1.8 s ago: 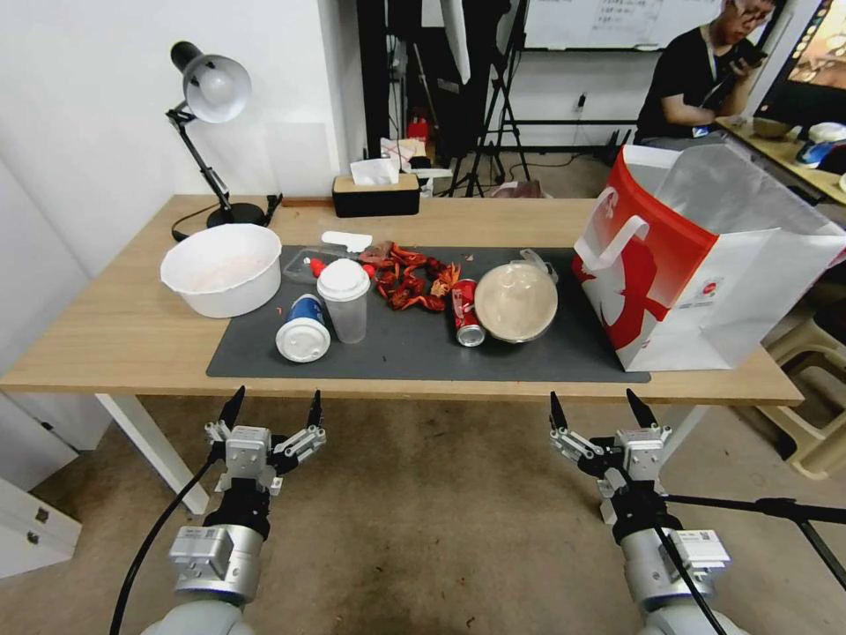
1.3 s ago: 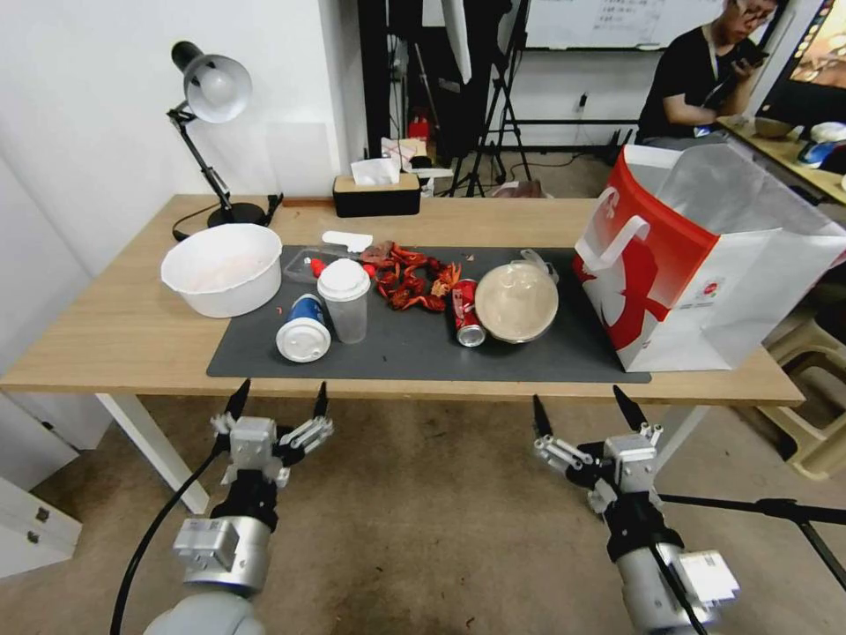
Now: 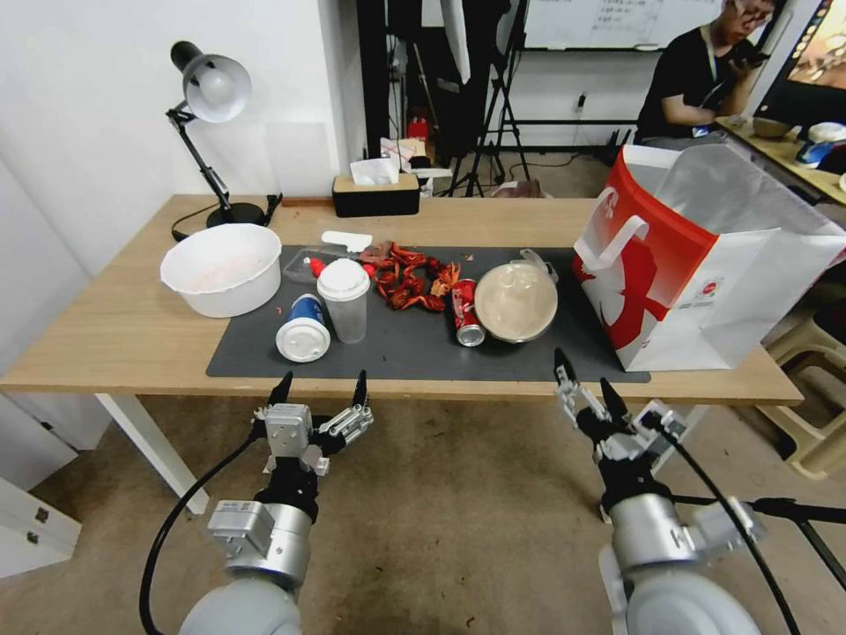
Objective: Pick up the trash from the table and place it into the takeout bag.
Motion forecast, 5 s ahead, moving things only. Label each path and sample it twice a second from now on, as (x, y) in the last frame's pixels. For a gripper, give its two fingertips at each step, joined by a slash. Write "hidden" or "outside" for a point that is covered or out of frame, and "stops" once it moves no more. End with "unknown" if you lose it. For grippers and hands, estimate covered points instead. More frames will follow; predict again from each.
beige paper bowl: (516, 303) (516, 303) (516, 303) (516, 301) (536, 287) (632, 234) (728, 180) (742, 177) hidden hidden hidden
robot's right gripper: (601, 379)/(559, 351) (562, 369)/(542, 330) (532, 355)/(516, 314) (513, 344)/(506, 320) (533, 328)/(532, 328) (629, 248)/(629, 248) (843, 172)/(843, 172) (818, 192)/(776, 189) (803, 195)/(717, 191) (734, 207)/(654, 209) (673, 287)/(598, 291)

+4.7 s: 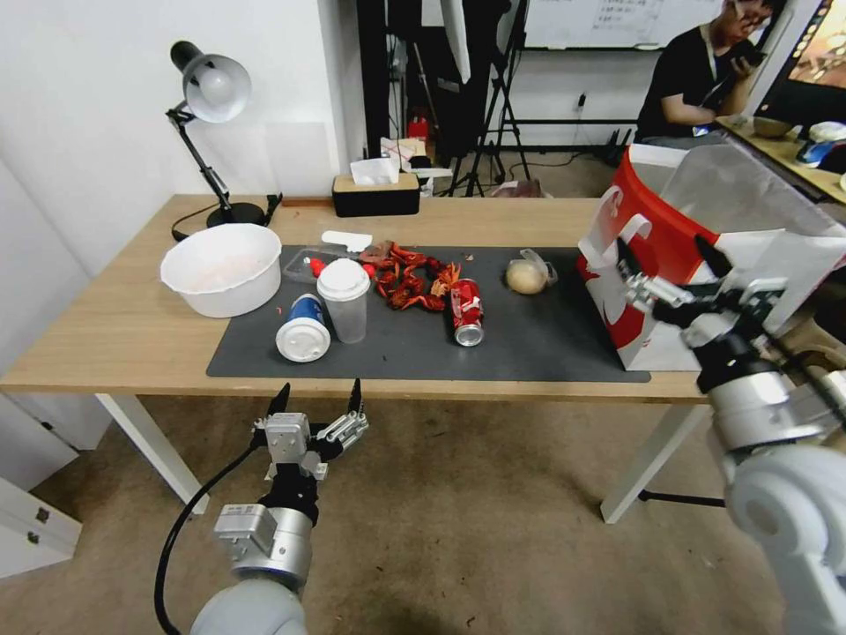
red soda can: (467, 312) (467, 312) (467, 312) (467, 312) (467, 312) (467, 312) (467, 312) (467, 312) (467, 312) (484, 299) (563, 232)
robot's left gripper: (292, 386)/(359, 382) (296, 389)/(362, 385) (301, 395)/(365, 391) (301, 400)/(365, 397) (300, 403)/(364, 400) (292, 404)/(357, 401) (288, 410)/(353, 405) (282, 412)/(347, 404) stops
robot's right gripper: (695, 239)/(619, 243) (659, 324)/(587, 329) (624, 390)/(558, 393) (611, 407)/(548, 411) (603, 407)/(539, 412) (561, 353)/(501, 358) (509, 318)/(454, 319) (503, 320)/(450, 316) (492, 325)/(447, 322) (490, 321)/(463, 319) (608, 219)/(570, 222)

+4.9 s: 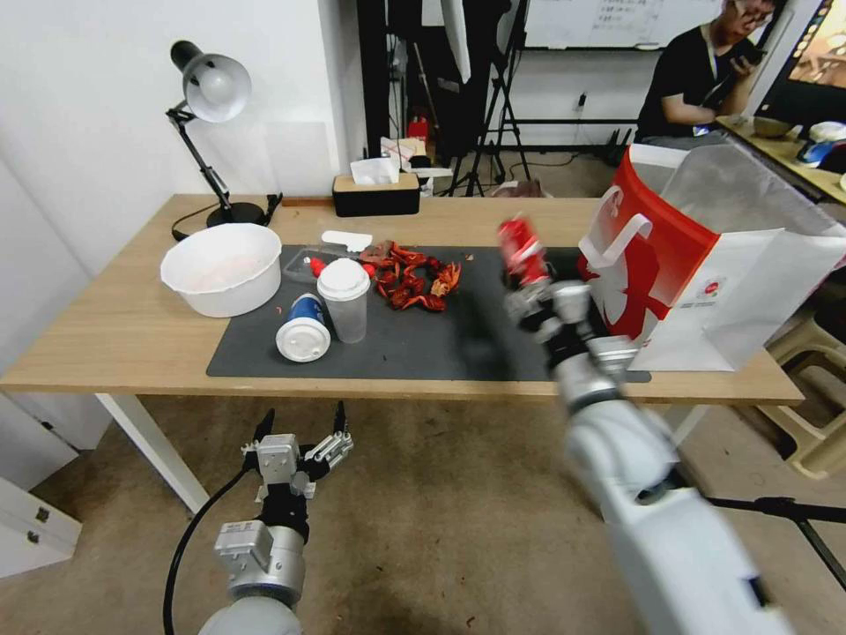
red soda can: (525, 255) (714, 138) (728, 157) hidden hidden hidden hidden hidden hidden hidden hidden
robot's left gripper: (277, 411)/(342, 404) (280, 410)/(346, 403) (284, 413)/(350, 408) (283, 411)/(349, 406) (285, 413)/(350, 406) (287, 413)/(353, 407) (292, 414)/(357, 410) stops
robot's right gripper: (564, 251)/(530, 255) (741, 168)/(699, 160) (754, 186)/(712, 168) (762, 197)/(694, 171) (730, 183)/(656, 172) (651, 263)/(579, 272) (617, 368)/(550, 375) (601, 407)/(536, 412) (601, 413)/(536, 418) (603, 403)/(537, 408) (588, 356)/(523, 365)

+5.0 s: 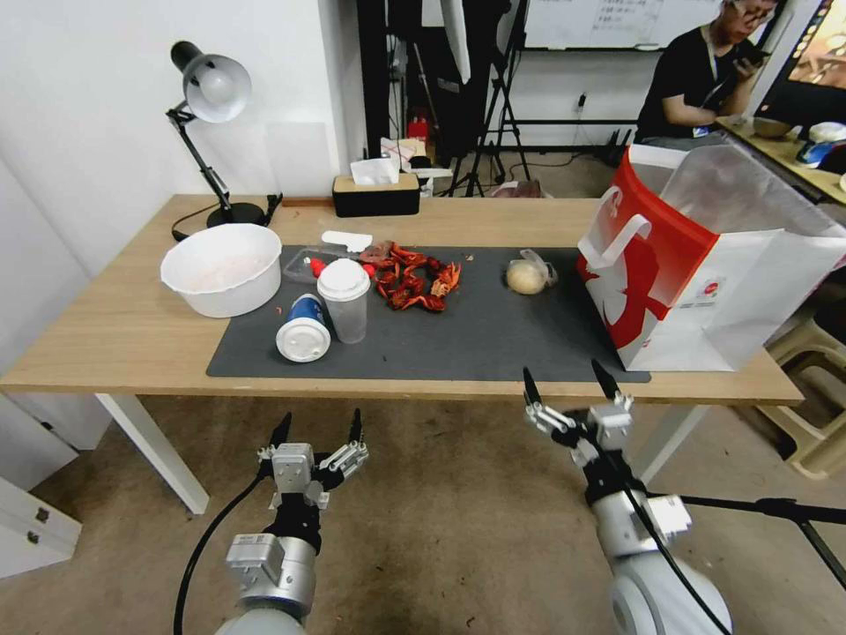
bun in plastic wrap: (529, 274) (529, 274) (529, 274) (529, 274) (529, 274) (529, 274) (527, 271) (527, 267) (541, 257) (558, 256) (580, 260)
robot's left gripper: (294, 416)/(359, 412) (291, 418)/(356, 414) (284, 418)/(349, 413) stops
robot's right gripper: (588, 356)/(523, 365) (565, 322)/(503, 331) (557, 295)/(498, 299) (556, 287)/(501, 287) (564, 267)/(513, 264) (558, 263)/(510, 259) (557, 273)/(510, 271) (539, 277)/(508, 275) (539, 270)/(531, 270) (554, 268)/(548, 268) (580, 269)/(573, 270)

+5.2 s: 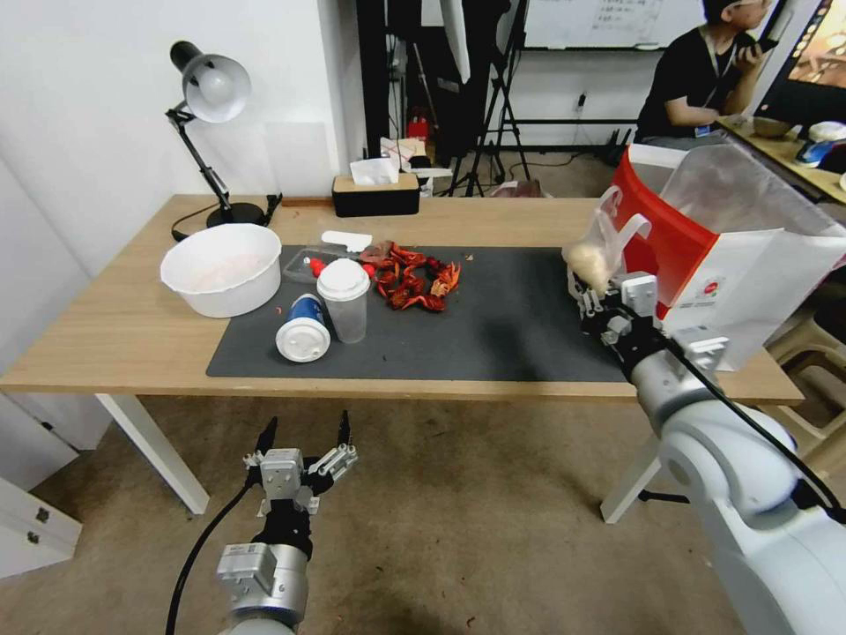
bun in plastic wrap: (590, 261) (677, 190) (784, 141) hidden hidden hidden hidden hidden hidden hidden hidden
robot's right gripper: (586, 267)/(580, 268) (653, 209)/(645, 210) (828, 124)/(817, 125) (816, 155)/(807, 155) (817, 170)/(761, 169) (818, 184)/(727, 182) (761, 162)/(680, 161) (668, 210)/(600, 223) (657, 294)/(590, 303) (650, 374)/(586, 379) (641, 408)/(578, 411)

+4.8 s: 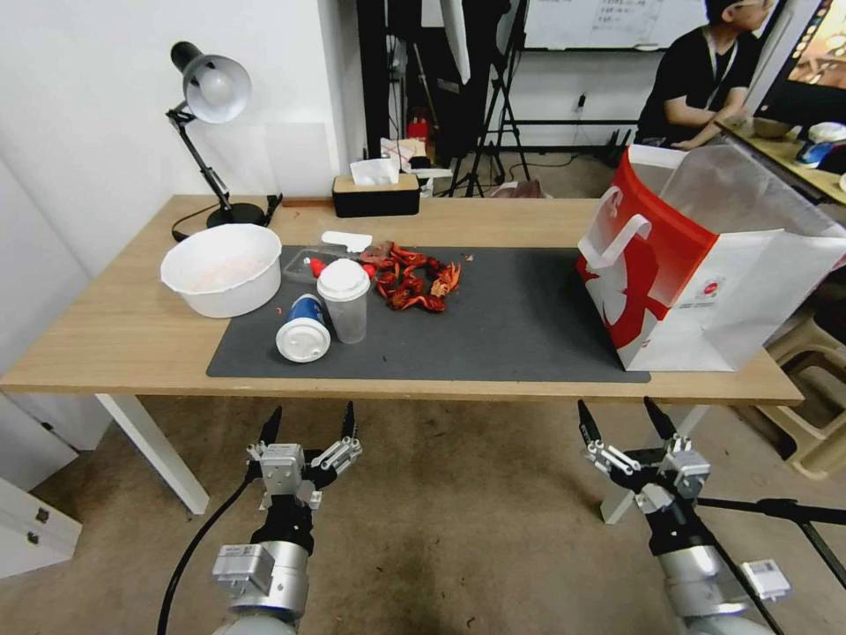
blue paper cup with white lid: (304, 329) (304, 329) (304, 329) (304, 329) (304, 329) (298, 326) (294, 324) (288, 321) (269, 315) (274, 272) (316, 175)
robot's left gripper: (284, 409)/(351, 405) (280, 393)/(346, 386) (243, 346)/(305, 328) (258, 319)/(317, 307) (263, 317)/(322, 312) (262, 323)/(319, 319) (268, 326)/(323, 321) (271, 327)/(313, 322) (251, 327)/(288, 321) (232, 281)/(274, 277) (301, 173)/(340, 180)

